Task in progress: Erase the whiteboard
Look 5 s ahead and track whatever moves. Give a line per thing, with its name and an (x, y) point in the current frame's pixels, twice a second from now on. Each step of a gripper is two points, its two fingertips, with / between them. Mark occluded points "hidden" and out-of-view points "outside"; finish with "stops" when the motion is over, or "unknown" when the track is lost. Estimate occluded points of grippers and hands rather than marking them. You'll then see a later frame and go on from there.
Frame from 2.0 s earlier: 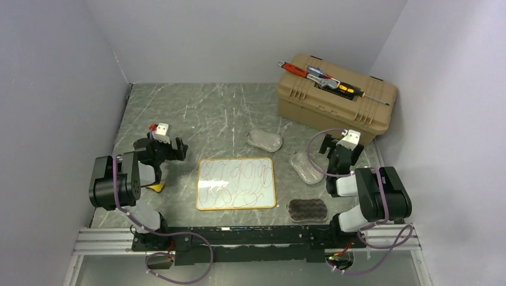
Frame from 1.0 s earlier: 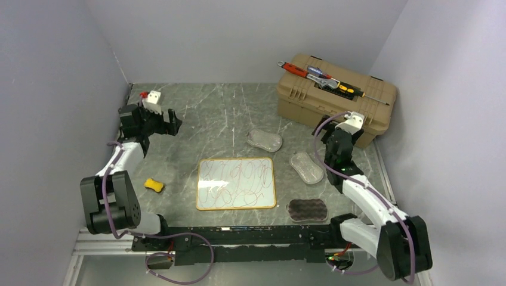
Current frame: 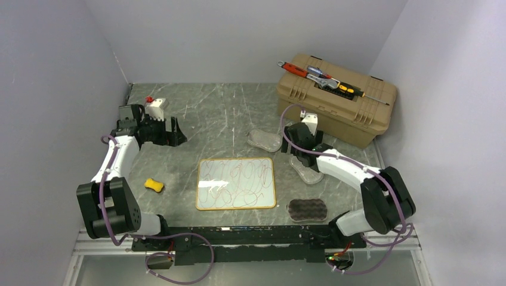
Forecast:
silver mesh sponge: (307, 167) (307, 167) (302, 165) (296, 161) (254, 137) (215, 146) (211, 147) (203, 139) (198, 128) (198, 128) (212, 130)
robot's left gripper: (169, 136)/(186, 139) (169, 136)/(186, 140) (169, 136)/(186, 140) (171, 133)/(187, 138) (191, 125)/(204, 141) (197, 133)/(209, 154) (203, 138)/(206, 144) (198, 134)/(198, 134) (196, 121)/(196, 121) (195, 122)/(195, 122) (192, 119)/(202, 140)
robot's right gripper: (289, 144)/(311, 147) (288, 149)/(309, 152) (289, 148)/(289, 148) (289, 143)/(289, 143) (245, 118)/(245, 118) (212, 132)/(213, 132) (206, 137)/(206, 137) (208, 133)/(221, 133) (200, 131)/(213, 135) (198, 116)/(206, 121) (202, 125)/(203, 125)

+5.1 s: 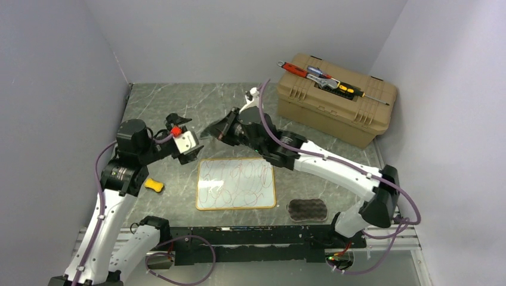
silver mesh sponge: (215, 130) (287, 166) (287, 181) (286, 195) (276, 192) (277, 177) (275, 176) (253, 165) (264, 169) (254, 164) (261, 164)
robot's left gripper: (192, 120)/(203, 145) (190, 152)/(200, 170) (187, 173)/(196, 187) (200, 165)/(207, 173) (204, 153)/(211, 160) (199, 161)/(207, 167) (203, 162)/(205, 164) stops
robot's right gripper: (210, 127)/(210, 127) (282, 172)/(283, 172) (278, 193)/(278, 193) (272, 198)/(273, 198) (264, 192)/(264, 192) (265, 173)/(266, 173) (262, 176)/(263, 176) (240, 163)/(240, 163) (253, 165)/(254, 165) (248, 160)/(249, 161) (246, 160)/(247, 160)

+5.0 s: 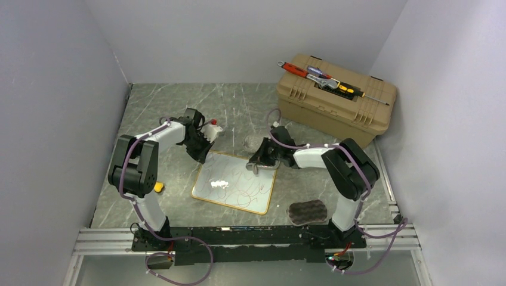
silver mesh sponge: (263, 164) (227, 157) (251, 165) (250, 165) (245, 165) (246, 166) (263, 173) (255, 169) (237, 159) (257, 168) (238, 173)
robot's right gripper: (251, 161)/(251, 161) (216, 154)/(216, 155) (237, 159)/(237, 159) (223, 157)/(224, 157) (220, 154)/(221, 154) (246, 166)/(247, 167) (224, 157)/(225, 157) (257, 169)/(257, 169) (223, 153)/(223, 153) (255, 166)/(255, 166) (217, 171)/(217, 171)

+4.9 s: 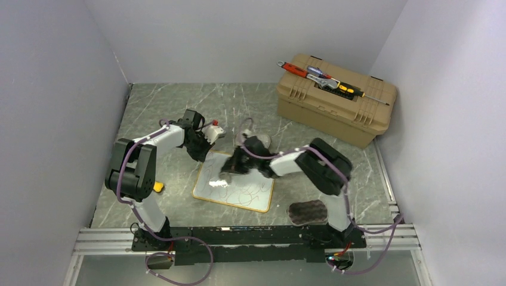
silver mesh sponge: (236, 171) (244, 182) (247, 187) (261, 198) (252, 200) (249, 201) (241, 202) (232, 202) (227, 203) (240, 206) (220, 200)
robot's left gripper: (204, 161)/(204, 161) (204, 161)/(204, 161) (204, 161)/(204, 161) (204, 161)/(204, 161) (204, 161)/(204, 161) (199, 166)/(204, 170) (199, 175)/(199, 175) stops
robot's right gripper: (224, 170)/(224, 170) (258, 183)/(258, 184) (219, 179)/(219, 179) (250, 197)/(251, 197) (232, 197)/(232, 197) (238, 200)/(239, 200) (231, 198)/(231, 198) (235, 205)/(235, 205) (206, 199)/(207, 199) (234, 205)/(234, 205) (198, 196)/(198, 196)

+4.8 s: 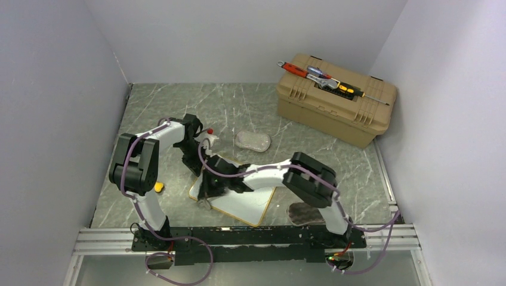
silver mesh sponge: (212, 198) (239, 205) (231, 196) (242, 192) (247, 189) (225, 193) (231, 195) (239, 189) (260, 167) (272, 165) (278, 174)
robot's left gripper: (199, 176)/(199, 176) (199, 176)/(199, 176) (199, 176)/(199, 176) (199, 176)/(199, 176) (199, 176)/(199, 176) (199, 176)/(199, 176) (199, 176)/(199, 176) (199, 175)/(199, 175) (195, 154)/(202, 160) (180, 189)/(189, 206) (181, 183)/(189, 201)
robot's right gripper: (200, 197)/(200, 197) (227, 202)/(227, 202) (219, 192)/(219, 192) (204, 181)/(205, 181) (237, 185)/(237, 185) (228, 196)/(229, 196) (238, 201)/(238, 201) (211, 185)/(212, 185) (246, 160)/(246, 160) (268, 161)/(269, 161) (273, 169)/(274, 169)

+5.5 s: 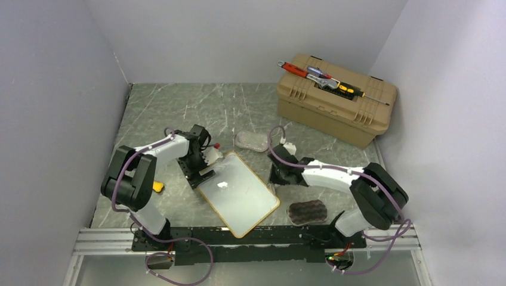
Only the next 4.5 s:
yellow-framed whiteboard: (237, 194) (233, 191) (233, 188) (233, 187) (233, 187) (233, 187) (233, 186) (232, 184) (234, 188) (235, 190)
silver mesh sponge: (283, 181) (275, 196) (268, 170) (266, 152) (266, 134) (270, 153) (262, 147) (255, 141) (277, 163) (278, 167)
grey oval sponge: (253, 141) (253, 141) (253, 141) (250, 142) (243, 136) (243, 135) stops
robot's left gripper: (185, 170)/(194, 187) (196, 151)/(206, 167) (186, 139)/(200, 152) (175, 130)/(190, 144) (192, 166)/(204, 175) (200, 167)/(210, 175) (207, 166)/(214, 173) (207, 167)/(213, 174) (212, 167)/(215, 171) (215, 170)/(218, 176)
robot's right gripper: (270, 180)/(270, 180) (261, 195)/(261, 195) (264, 169)/(264, 169) (254, 153)/(255, 153) (253, 131)/(254, 131) (260, 151)/(260, 151) (239, 149)/(240, 149) (243, 137)/(244, 137) (267, 161)/(267, 162) (268, 168)/(269, 168)

